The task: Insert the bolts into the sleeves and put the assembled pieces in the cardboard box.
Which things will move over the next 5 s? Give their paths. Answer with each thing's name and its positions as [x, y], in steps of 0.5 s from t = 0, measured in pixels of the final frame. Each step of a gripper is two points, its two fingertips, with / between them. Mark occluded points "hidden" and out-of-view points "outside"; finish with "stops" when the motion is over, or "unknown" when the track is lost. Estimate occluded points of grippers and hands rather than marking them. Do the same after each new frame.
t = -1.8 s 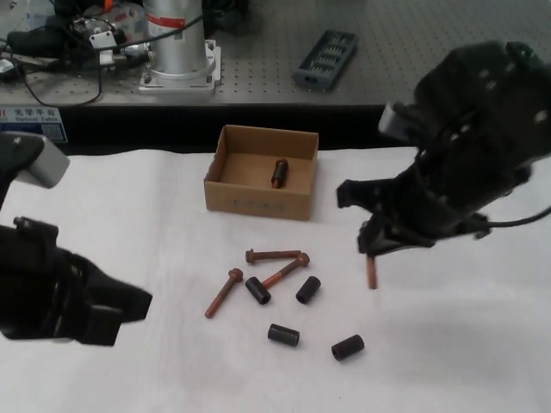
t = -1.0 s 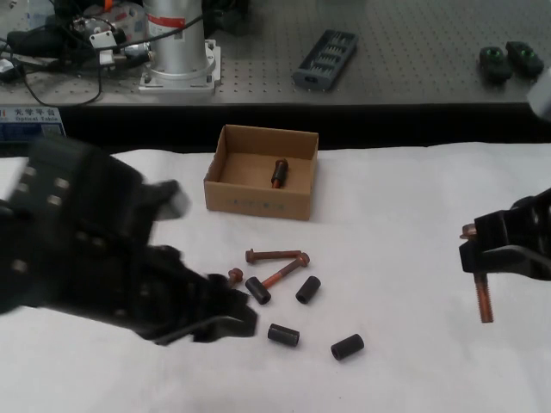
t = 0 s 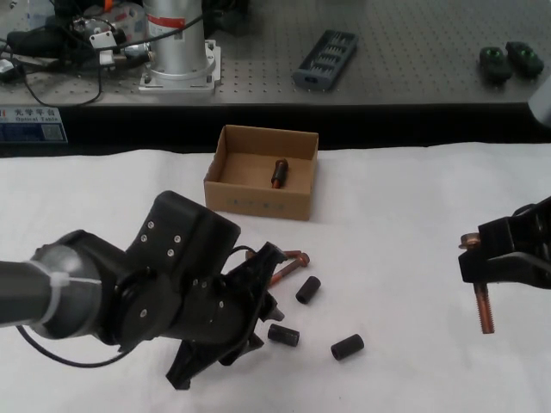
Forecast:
copper bolt: [480, 283] [480, 283] [477, 285] [474, 278] [471, 271] [473, 266] [477, 263] [481, 260] [481, 260] [479, 253] [478, 250]
robot's left gripper: [271, 331]/[287, 310] [266, 332]/[280, 309] [290, 333]/[303, 310] [291, 334]/[304, 312] [305, 346]/[316, 327] [305, 348]/[316, 328] [300, 343]/[311, 323] [289, 334]/[299, 315] [290, 334]/[300, 315] [295, 336]/[302, 323] [292, 330]/[300, 318]
robot's right gripper: [475, 267]/[480, 267] [475, 267]/[480, 267] [473, 268]/[478, 268] [471, 265]/[476, 265] [466, 252]/[471, 252] [469, 249]/[474, 250] [479, 243]/[484, 244] [478, 243]/[483, 244] [478, 243]/[483, 244] [476, 236]/[481, 237] [475, 234]/[480, 235]

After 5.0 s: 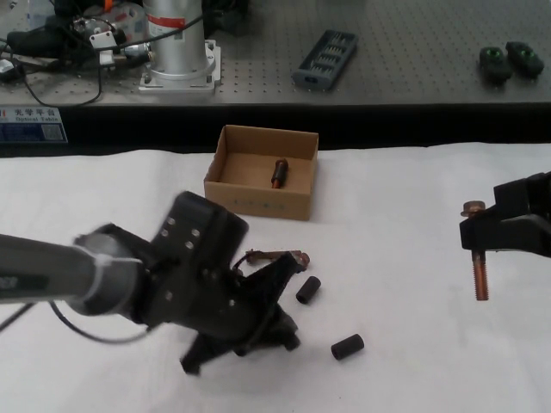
copper bolt: [478, 250] [418, 190] [329, 153] [278, 161] [273, 166] [275, 162] [277, 156] [279, 149] stops
black sleeve: [286, 336] [270, 303] [261, 280] [261, 279] [264, 271] [268, 255] [272, 236] [276, 218] [276, 212] [276, 209] [276, 206]
robot's left gripper: [292, 330]/[300, 318] [287, 285]/[296, 289] [264, 255]/[264, 265] [266, 258]/[264, 268] [266, 258]/[265, 267] [273, 233]/[271, 241] [276, 211]/[276, 219] [278, 196]/[279, 204] [277, 193]/[279, 201] [278, 185]/[280, 191] [277, 183]/[280, 189]
robot's right gripper: [475, 234]/[480, 235] [448, 195]/[452, 197] [329, 123]/[332, 126] [268, 139]/[271, 142] [268, 139]/[271, 142] [268, 141]/[271, 143] [269, 142]/[272, 144] [272, 129]/[275, 131] [272, 135]/[275, 135] [266, 135]/[269, 136] [264, 137]/[268, 138]

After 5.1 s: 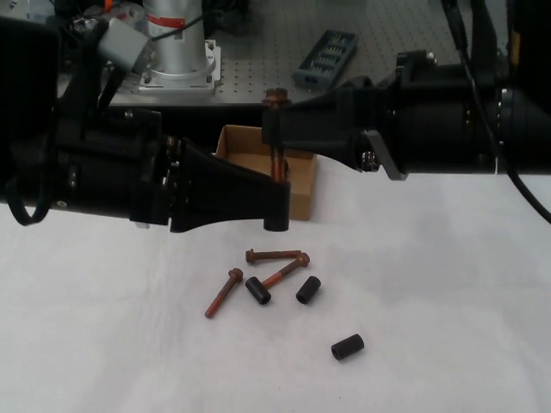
copper bolt: [277, 149] [279, 148] [281, 156] [282, 161] [269, 162] [265, 144] [264, 151] [262, 159] [256, 166] [252, 172] [256, 172]
black sleeve: [276, 206] [276, 203] [278, 194] [279, 187] [270, 154] [266, 136] [264, 144] [262, 153] [255, 166] [251, 176] [255, 176]
robot's left gripper: [277, 183]/[280, 189] [274, 178]/[278, 184] [275, 179]/[279, 185] [276, 161]/[281, 167] [272, 131]/[278, 138] [276, 129]/[284, 135] [272, 114]/[280, 116] [268, 135]/[275, 136] [259, 140]/[277, 141] [260, 108]/[261, 108] [215, 135]/[216, 135]
robot's right gripper: [264, 137]/[268, 138] [267, 136]/[271, 137] [272, 153]/[276, 154] [273, 156]/[277, 156] [255, 192]/[285, 197] [374, 199]/[399, 201] [457, 199]/[459, 200] [456, 193]/[458, 193] [456, 193]/[458, 193] [456, 193]/[458, 193] [465, 232]/[466, 232]

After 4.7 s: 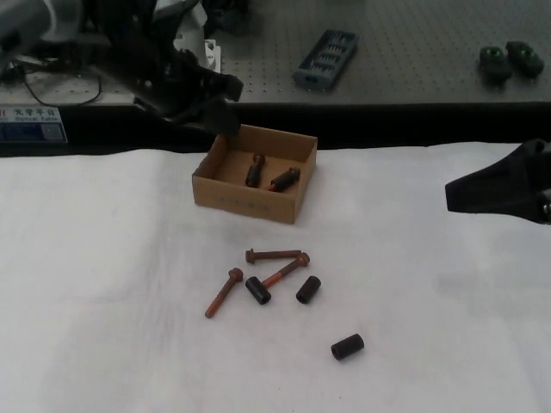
black sleeve: [348, 347] [348, 347] [348, 347] [348, 347] [348, 347] [348, 347] [348, 347] [348, 347] [348, 347] [343, 332] [339, 255]
robot's left gripper: [244, 117]/[245, 117] [185, 198]/[186, 198] [123, 317]/[124, 317] [95, 294]/[95, 295] [91, 291]/[91, 291] [92, 283]/[92, 283] [92, 279]/[93, 280] [94, 274]/[94, 274] [94, 273]/[94, 274] [94, 272]/[94, 272] [143, 275]/[144, 275]
robot's right gripper: [458, 201]/[460, 201] [467, 241]/[469, 241] [453, 252]/[455, 252] [353, 275]/[369, 284] [343, 328]/[367, 354] [335, 332]/[355, 359] [334, 339]/[352, 367] [336, 341]/[351, 364] [336, 346]/[350, 369] [334, 348]/[340, 357] [327, 243]/[332, 253]

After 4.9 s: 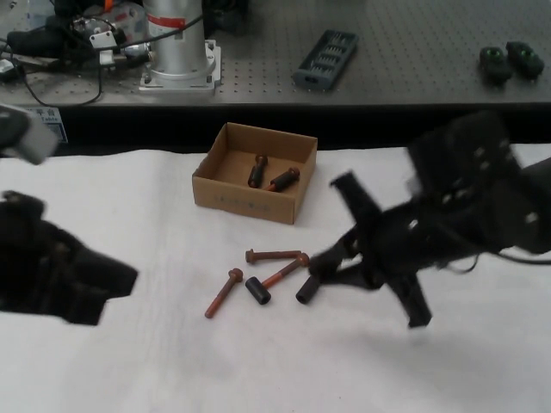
black sleeve: [326, 265] [391, 213] [432, 181] [439, 178] [439, 178] [440, 178] [419, 195] [361, 210] [289, 216] [241, 217] [229, 211]
copper bolt: [224, 293] [224, 293] [224, 293] [224, 293] [219, 294] [226, 297] [229, 233] [224, 160] [217, 110] [216, 87] [221, 101]
robot's left gripper: [122, 277]/[122, 277] [199, 277]/[219, 288] [236, 265]/[257, 273] [236, 267]/[256, 276] [237, 271]/[248, 278] [239, 276]/[250, 282] [250, 213]/[262, 217] [221, 98]/[233, 98] [212, 80]/[223, 78] [216, 39]/[224, 35] [227, 67]/[233, 61]
robot's right gripper: [318, 269]/[323, 278] [386, 186]/[391, 196] [436, 179]/[441, 188] [438, 181]/[444, 189] [438, 182]/[444, 190] [440, 181]/[446, 189] [422, 196]/[428, 201] [325, 254]/[330, 256] [254, 221]/[258, 223] [231, 237]/[236, 238] [223, 240]/[227, 241]

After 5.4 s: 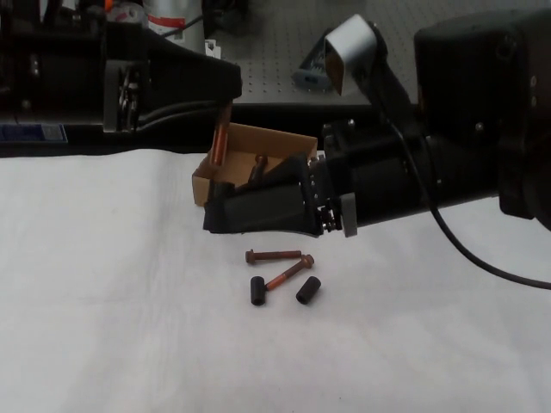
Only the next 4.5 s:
black sleeve: [219, 206] [218, 209] [220, 210] [227, 209] [233, 209] [243, 224] [245, 245] [242, 245] [237, 235] [233, 226]
copper bolt: [225, 113] [235, 122] [241, 130] [240, 137] [239, 143] [237, 151] stops
robot's left gripper: [227, 80]/[233, 74] [248, 87]/[254, 83] [246, 104]/[253, 101] [245, 110]/[251, 108] [244, 108]/[251, 105] [245, 116]/[252, 113] stops
robot's right gripper: [211, 213]/[216, 214] [210, 219]/[214, 220] [209, 222]/[213, 223] [217, 218]/[221, 219] [227, 217]/[230, 219] [235, 226]/[237, 226] [237, 257]/[240, 257] [236, 253]/[238, 252] [230, 236]/[232, 236] [227, 230]/[230, 231]

